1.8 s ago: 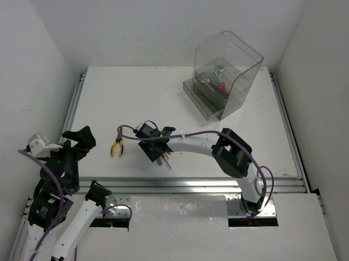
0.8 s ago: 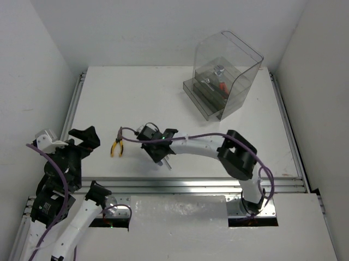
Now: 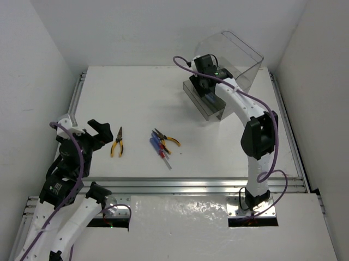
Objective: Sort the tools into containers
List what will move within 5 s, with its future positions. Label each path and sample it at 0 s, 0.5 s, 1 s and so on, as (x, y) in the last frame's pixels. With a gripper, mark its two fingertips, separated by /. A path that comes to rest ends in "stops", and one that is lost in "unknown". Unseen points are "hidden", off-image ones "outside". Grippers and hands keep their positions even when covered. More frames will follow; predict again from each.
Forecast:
blue screwdriver with red collar: (207, 95) (204, 97) (199, 101) (199, 102) (199, 102) (199, 102) hidden (199, 102) stops
blue screwdriver with red collar: (159, 150) (159, 150) (159, 150) (157, 149) (168, 135) (207, 98) hidden (210, 99) stops
blue screwdriver with red collar: (159, 143) (159, 143) (159, 143) (159, 143) (159, 143) (159, 143) (159, 143) (158, 143) (156, 145) (161, 123) (201, 91)
robot's right gripper: (203, 92)/(211, 87) (165, 137)/(169, 133) (153, 150)/(157, 146) (154, 152)/(155, 150) (167, 114)/(169, 113) (194, 88)/(205, 81) (162, 131)/(168, 126) (156, 142)/(161, 138) (153, 143)/(154, 142) (158, 116)/(159, 115) (192, 82)/(203, 74)

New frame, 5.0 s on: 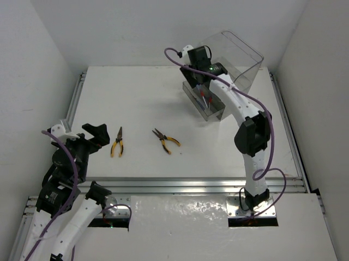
smoky plastic drawer: (206, 98) (206, 98) (212, 95) (218, 91) stops
smoky plastic drawer: (218, 96) (218, 96) (218, 96) (219, 95) (219, 95) (219, 95) (220, 95) (220, 95) (220, 95) (219, 95) (209, 101)
robot's right gripper: (193, 81)/(202, 74) (179, 101)/(179, 101) (199, 98)/(199, 98) (203, 96)/(204, 96) (206, 90)/(206, 90) (200, 98)/(204, 94) (200, 102)/(204, 95) (203, 98)/(205, 94) (204, 94)/(205, 93) (204, 93)/(204, 93) (193, 99)/(193, 99)

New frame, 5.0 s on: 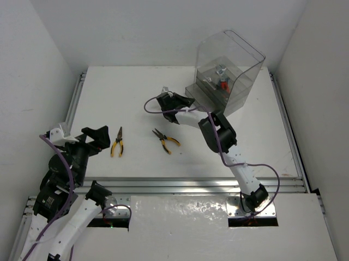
yellow-handled pliers: (166, 141) (166, 141) (166, 141) (166, 142) (169, 132) (173, 118) (192, 99) hidden (204, 105) hidden (204, 105)
robot's left gripper: (88, 133)/(107, 126) (88, 133)/(107, 126) (86, 133)/(106, 126) (86, 133)/(105, 126) (85, 133)/(105, 126) (85, 133)/(104, 126) (85, 133)/(104, 126) (86, 133)/(105, 125) (112, 130)/(132, 124) (113, 134)/(128, 130) (118, 138)/(125, 136)
robot's right gripper: (193, 99)/(193, 99) (179, 115)/(187, 107) (156, 133)/(166, 124) (158, 139)/(159, 137) (157, 140)/(160, 138) (161, 133)/(161, 132) (191, 83)/(192, 82) (192, 98)/(197, 90) (186, 97)/(199, 86) (181, 136)/(195, 127) (179, 136)/(192, 126)

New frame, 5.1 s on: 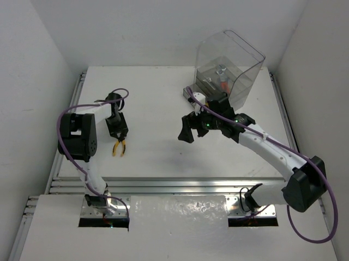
yellow-handled pliers: (120, 143) (126, 143) (137, 147) (148, 147) (161, 136) (184, 121) (204, 111) (207, 109) hidden hidden hidden
smoky plastic drawer: (207, 103) (207, 103) (207, 103) (207, 103) (207, 103) (207, 103) (207, 103) (207, 103) (210, 101) (215, 98) (219, 96)
robot's left gripper: (119, 138)/(125, 136) (123, 138)/(127, 137) (133, 139)/(137, 137) (144, 140)/(148, 138) (140, 134)/(153, 127) (105, 123)/(124, 117) (109, 130)/(128, 125) (110, 130)/(130, 126) (112, 130)/(131, 126) stops
robot's right gripper: (179, 137)/(191, 128) (176, 145)/(185, 136) (157, 156)/(166, 150) (144, 145)/(152, 140) (151, 143)/(152, 142) (193, 101)/(195, 100) (204, 103)/(212, 97) (198, 101)/(198, 101) (193, 109)/(193, 109) (205, 98)/(205, 98) (202, 103)/(205, 101)

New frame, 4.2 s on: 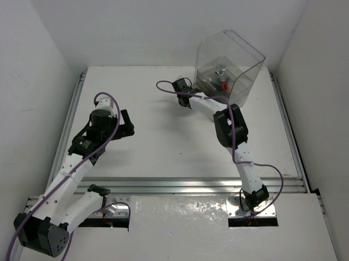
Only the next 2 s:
smoky plastic drawer: (213, 99) (217, 97) (221, 95) stops
robot's left gripper: (113, 130)/(132, 126) (115, 130)/(134, 127) (104, 131)/(124, 126) (83, 129)/(104, 120) (81, 132)/(101, 123)
robot's right gripper: (199, 100)/(199, 100) (207, 96)/(207, 96) (193, 118)/(207, 110) (231, 131)/(253, 128) (235, 141)/(257, 139)

